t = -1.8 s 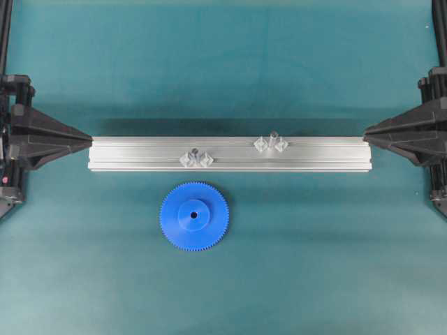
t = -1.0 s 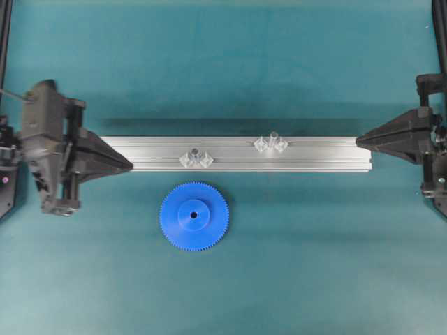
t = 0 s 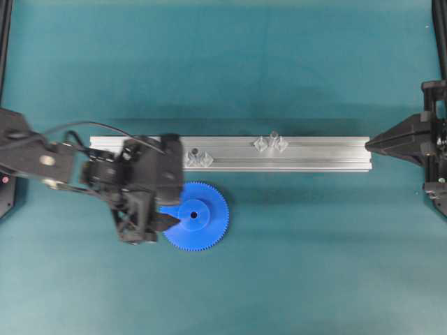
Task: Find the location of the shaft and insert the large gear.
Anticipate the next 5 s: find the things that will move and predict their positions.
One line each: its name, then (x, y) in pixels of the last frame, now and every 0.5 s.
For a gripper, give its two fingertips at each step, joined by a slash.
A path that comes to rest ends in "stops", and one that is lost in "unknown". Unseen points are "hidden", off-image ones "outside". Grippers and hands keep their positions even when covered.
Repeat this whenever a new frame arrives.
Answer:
large blue gear: (194, 216) (194, 216) (194, 216) (194, 216) (194, 216) (194, 216) (192, 217) (199, 219) (233, 202) (252, 177) (267, 151)
robot's left gripper: (189, 181)/(186, 228) (209, 191)/(207, 235) (207, 193)/(205, 237) (210, 195)/(208, 239) (210, 201)/(208, 246) (210, 202)/(209, 246) (202, 207)/(201, 241) (216, 206)/(216, 242) (250, 186)/(245, 225) (274, 119)/(267, 159) (291, 121)/(283, 159)
robot's right gripper: (366, 145)/(366, 144) (370, 145)/(370, 145) (371, 146)/(371, 146) (374, 147)/(374, 147) (376, 147)/(376, 147) (376, 148)/(376, 148) (376, 148)/(376, 148) (376, 149)/(376, 148) (377, 148)/(377, 148) stops

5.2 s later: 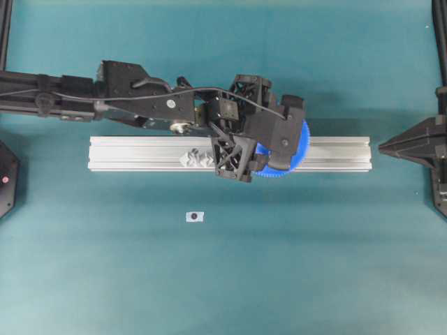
robot's left gripper: (289, 123)/(281, 160) (292, 121)/(284, 158) (296, 112)/(290, 149) (291, 111)/(285, 148) (293, 109)/(288, 145) (289, 108)/(286, 145) (289, 108)/(287, 146) (288, 106)/(287, 150) (285, 107)/(285, 151) (291, 103)/(292, 150) (289, 90)/(293, 137)

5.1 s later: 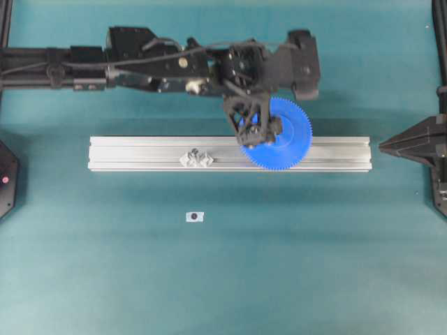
robot's left gripper: (286, 82)/(292, 128) (278, 82)/(284, 119) (285, 87)/(289, 126) (292, 107)/(296, 146) (289, 113)/(294, 151) (289, 131)/(295, 170) (287, 133)/(293, 172) (283, 122)/(290, 161) (264, 116)/(270, 157) (241, 122)/(245, 151) (219, 126)/(221, 149)

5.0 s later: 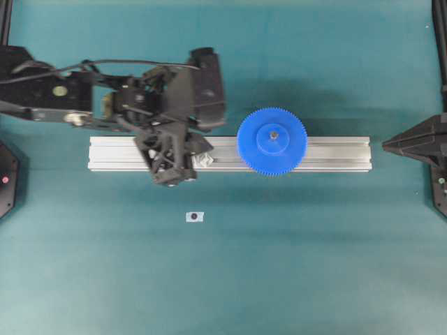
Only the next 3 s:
robot's left gripper: (219, 126)/(221, 149) (197, 126)/(199, 149) (189, 125)/(190, 149) (188, 127)/(189, 150) stops

